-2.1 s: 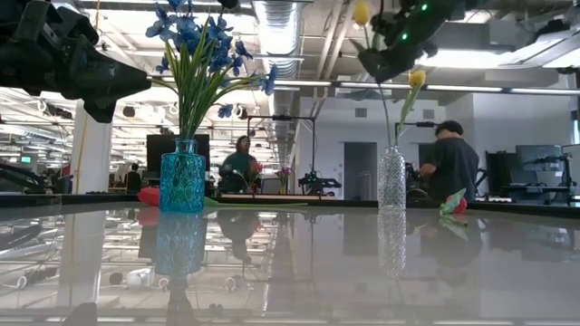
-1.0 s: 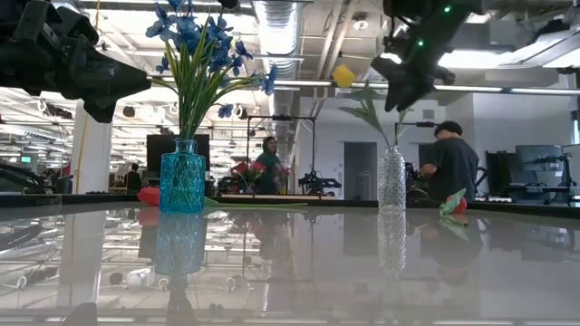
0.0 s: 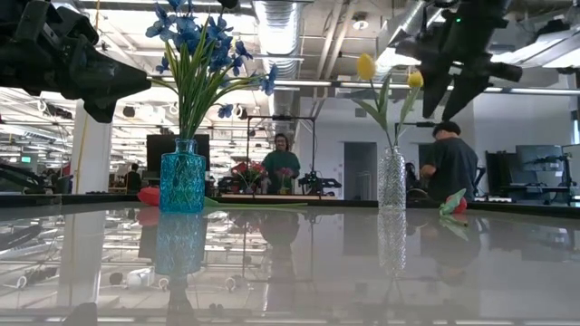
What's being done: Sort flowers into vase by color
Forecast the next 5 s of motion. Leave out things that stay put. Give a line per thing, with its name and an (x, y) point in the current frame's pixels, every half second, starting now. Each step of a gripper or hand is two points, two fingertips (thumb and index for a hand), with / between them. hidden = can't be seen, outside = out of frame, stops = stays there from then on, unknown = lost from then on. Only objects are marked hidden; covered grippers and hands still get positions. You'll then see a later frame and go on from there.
short red tulip: (452, 206) (452, 206) (452, 206) (446, 201) (430, 158) (433, 60) (395, 50) (400, 38) (396, 49) (390, 70) (385, 74)
robot's right gripper: (424, 119)/(443, 121) (428, 176)/(449, 172) (427, 214)/(448, 212) (440, 221)/(451, 220) (424, 156)/(425, 157) (424, 52)/(424, 52) (386, 50)/(386, 50) (394, 25)/(394, 25) (394, 46)/(394, 46) (384, 71)/(384, 71) (379, 74)/(379, 74)

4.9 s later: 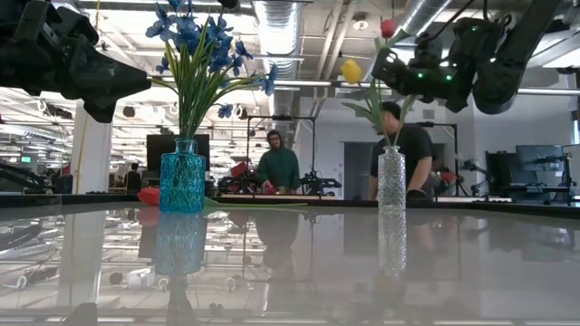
short red tulip: (385, 72) (382, 82) (379, 93) (375, 110) (374, 121) stops
robot's right gripper: (378, 74)/(378, 74) (379, 73)/(379, 73) (376, 91)/(377, 91) (379, 92)/(385, 92) (384, 78)/(393, 75) (377, 50)/(385, 49) (299, 46)/(307, 45) (265, 36)/(272, 36) (309, 63)/(314, 65) (269, 141)/(279, 139) (241, 173)/(248, 175)

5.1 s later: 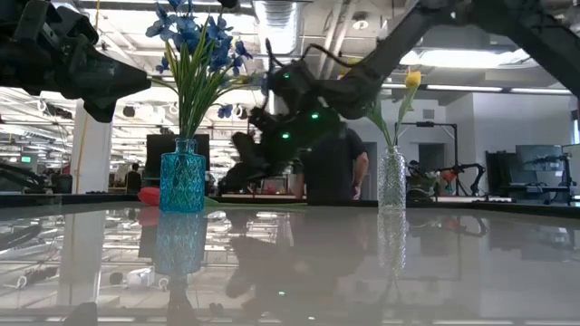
robot's right gripper: (234, 178)/(242, 179) (218, 191)/(229, 191) (231, 187)/(245, 187) (266, 179)/(276, 178) (292, 187)/(299, 185) (300, 201)/(303, 199) (301, 200)/(303, 200) (306, 204)/(308, 205) (299, 201)/(300, 199) (300, 200)/(303, 201) (299, 202)/(303, 204)

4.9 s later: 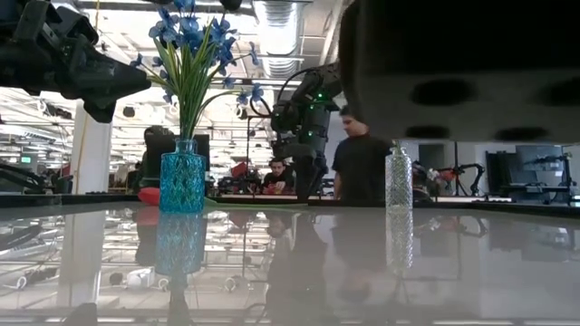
long red tulip: (210, 200) (210, 199) (210, 200) (210, 200) (209, 200) (208, 200) hidden hidden hidden (206, 195) (210, 179)
human hand: outside outside outside (304, 20)/(240, 5) outside outside outside outside (483, 139)/(457, 46) (476, 63)/(453, 14) outside
robot's right gripper: (300, 200)/(303, 202) (297, 209)/(299, 209) (300, 206)/(300, 205) (278, 198)/(281, 195) (263, 195)/(274, 196) (254, 197)/(262, 197) (255, 206)/(260, 206) (257, 206)/(257, 206) (248, 202)/(248, 202) (248, 194)/(248, 194) (253, 177)/(253, 177)

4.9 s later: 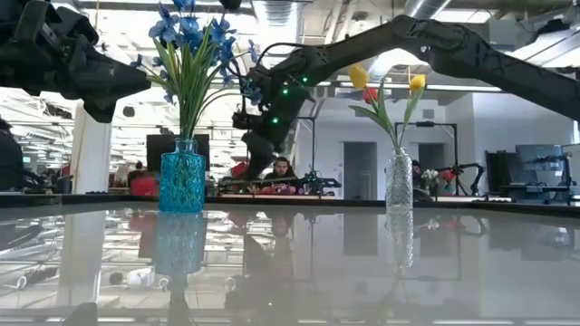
long red tulip: (205, 183) (240, 149) (278, 105) (327, 120) (378, 174) (393, 215) (389, 199) (385, 184) (388, 135) (390, 87) (392, 38)
robot's right gripper: (246, 179)/(246, 179) (272, 141)/(272, 141) (333, 84)/(333, 84) (399, 71)/(399, 71) (452, 137)/(452, 137) (427, 193)/(434, 191) (421, 243)/(431, 236) (424, 192)/(424, 192) (385, 56)/(385, 56) (385, 23)/(385, 23) (388, 37)/(388, 37)

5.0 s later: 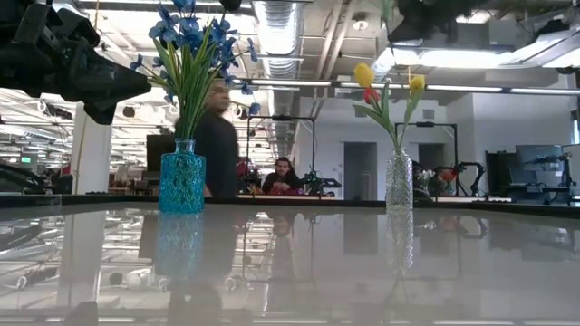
long red tulip: (392, 38) (405, 50) (403, 67) (397, 79) (395, 92) (394, 108) (396, 122) stops
robot's right gripper: (388, 37)/(388, 37) (405, 69)/(405, 69) (396, 84)/(396, 84) (393, 94)/(393, 94) (395, 112)/(395, 112) (394, 124)/(398, 124) (400, 115)/(408, 116) (385, 80)/(389, 88) (360, 81)/(361, 89) (316, 100)/(316, 100) (371, 81)/(371, 81)

